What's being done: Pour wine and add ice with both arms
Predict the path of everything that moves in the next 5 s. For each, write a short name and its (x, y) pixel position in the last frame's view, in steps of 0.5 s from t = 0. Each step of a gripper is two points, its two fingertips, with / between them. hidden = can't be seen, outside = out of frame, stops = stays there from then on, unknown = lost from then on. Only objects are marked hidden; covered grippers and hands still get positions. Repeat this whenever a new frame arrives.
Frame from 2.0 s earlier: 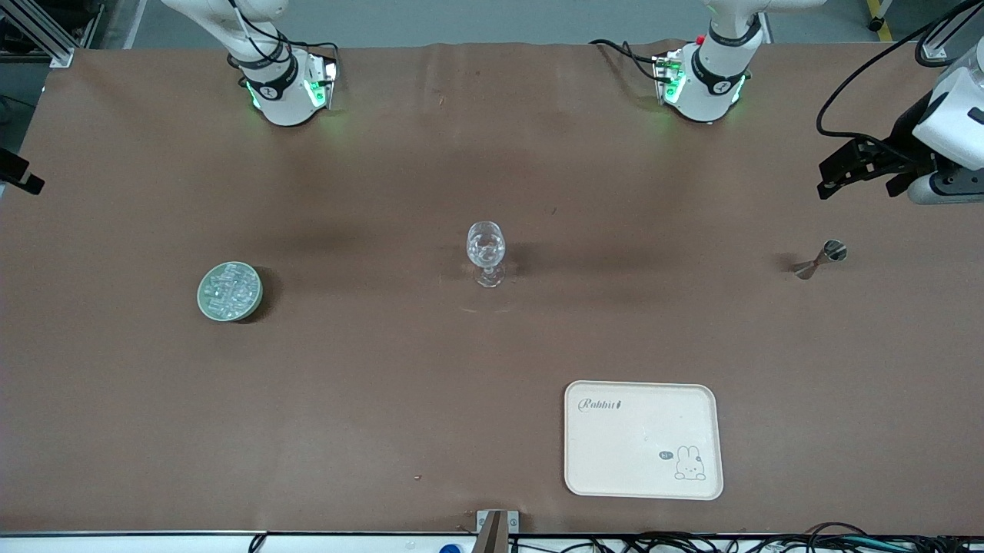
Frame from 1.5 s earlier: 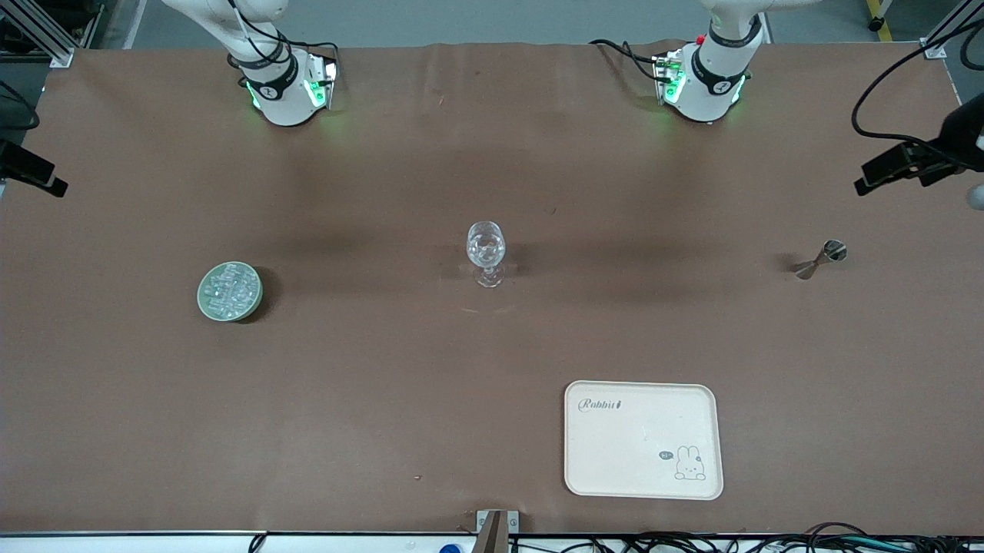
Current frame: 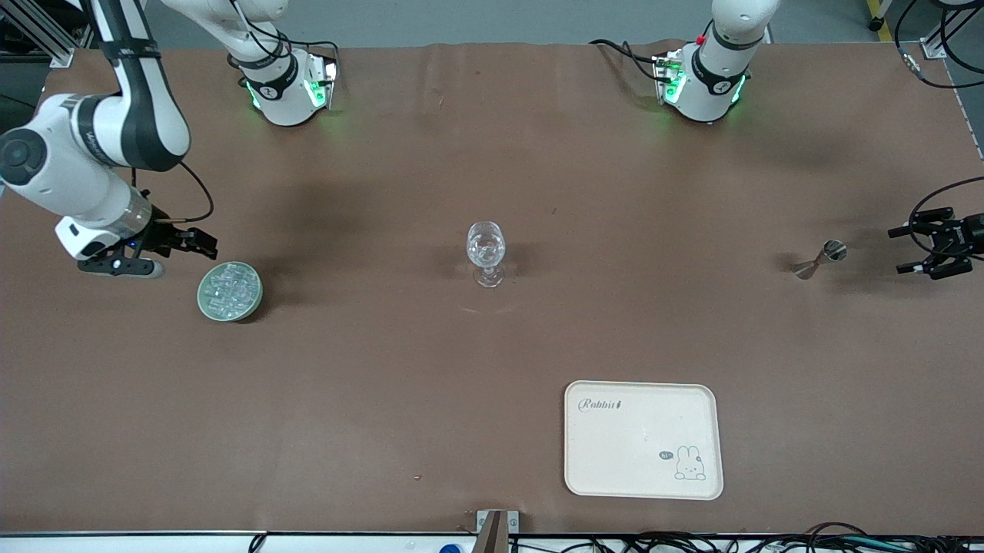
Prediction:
metal jigger: (821, 260) (821, 260) (821, 260) (821, 260) (821, 260) (821, 260) (824, 261) (804, 256) (784, 250) (751, 244) (673, 238)
clear ice cube: (234, 278) (234, 278) (234, 278) (234, 278) (234, 278) (231, 275) (203, 275) (147, 249) (89, 222) (43, 200) (44, 200)
robot's left gripper: (898, 269)/(889, 236) (870, 273)/(863, 236) (843, 274)/(837, 239) (836, 279)/(829, 243) (825, 279)/(818, 244) (817, 275)/(812, 247) (817, 269)/(815, 260) (827, 267)/(825, 258) (820, 270)/(819, 260) (738, 246)/(740, 236) (646, 235)/(650, 225)
robot's right gripper: (169, 253)/(212, 255) (195, 266)/(234, 265) (211, 271)/(238, 270) (215, 274)/(241, 273) (224, 275)/(235, 274) (220, 273)/(231, 272) (188, 271)/(199, 271) (104, 243)/(119, 244) (15, 194)/(32, 196) (27, 200)/(44, 202) (26, 199)/(42, 201)

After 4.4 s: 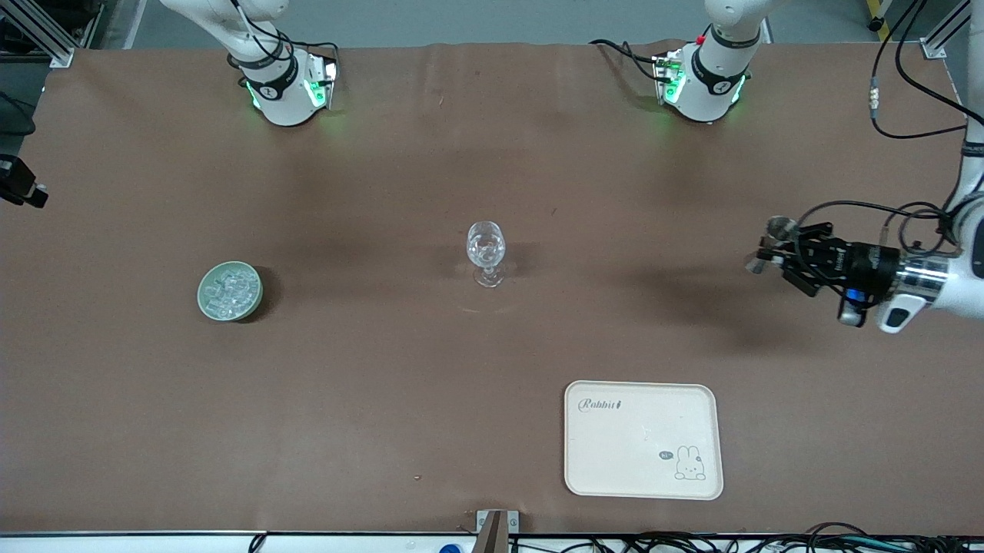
metal jigger: (767, 246) (689, 239) (611, 232) (548, 230) (526, 237) (508, 243) (502, 242) (504, 237) stops
robot's left gripper: (757, 252)/(759, 242) (664, 234)/(668, 225) (584, 230)/(588, 221) (547, 243)/(550, 233) (526, 254)/(529, 244) (513, 258)/(515, 248) (511, 258)/(514, 249) (512, 253)/(516, 244) (518, 255)/(522, 246) (518, 255)/(522, 246) (510, 251)/(514, 242)

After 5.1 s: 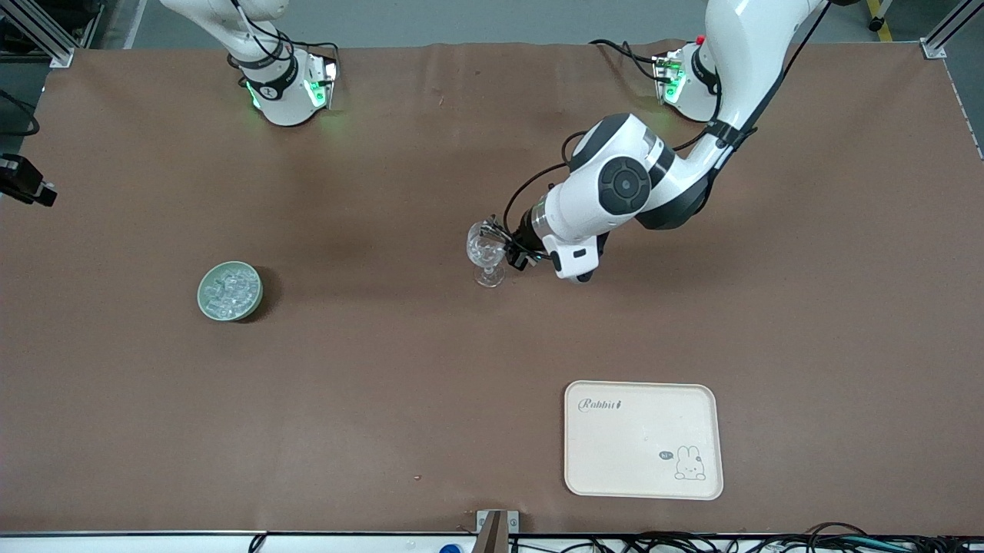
metal jigger: (500, 233) (550, 240) (607, 249) (676, 261) (746, 273) (751, 310) (710, 374) (690, 412) (690, 421) (692, 429) (692, 429)
clear ice cube: (52, 200) (117, 197) (199, 198) (314, 205) (429, 212) (483, 229) (487, 236) (487, 239) (487, 240) stops
robot's left gripper: (507, 248)/(511, 239) (534, 257)/(537, 247) (628, 269)/(629, 258) (737, 265)/(736, 256) (764, 274)/(762, 265) (745, 319)/(742, 309) (705, 387)/(700, 377) (685, 424)/(679, 415) (682, 435)/(675, 427) (700, 450)/(677, 424) (721, 445)/(686, 407)
robot's right gripper: (37, 198)/(53, 200) (58, 193)/(73, 195) (202, 190)/(216, 195) (354, 194)/(367, 199) (438, 196)/(450, 203) (461, 222)/(472, 228) (475, 222)/(485, 227) (476, 225)/(487, 231) (478, 225)/(489, 231) (476, 224)/(491, 232) (448, 226)/(485, 246)

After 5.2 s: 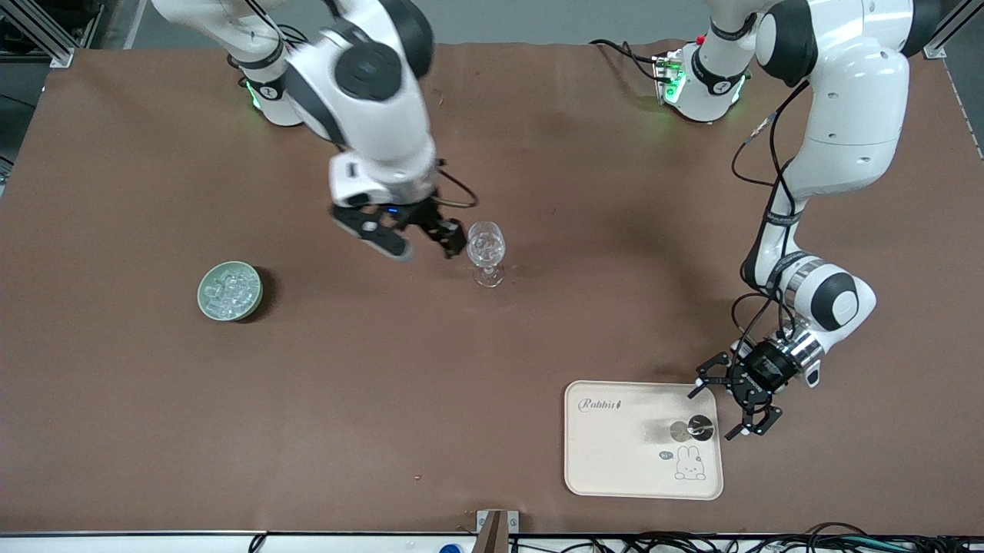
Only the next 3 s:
robot's left gripper: (726, 439)/(691, 402) (767, 428)/(728, 385) (819, 403)/(791, 353) (851, 389)/(833, 341) (861, 329)/(893, 307) (853, 253)/(910, 251) (853, 187)/(915, 192)
robot's right gripper: (410, 228)/(452, 253) (205, 234)/(258, 260) (32, 220)/(97, 235) (14, 219)/(79, 231) (30, 221)/(94, 230) stops

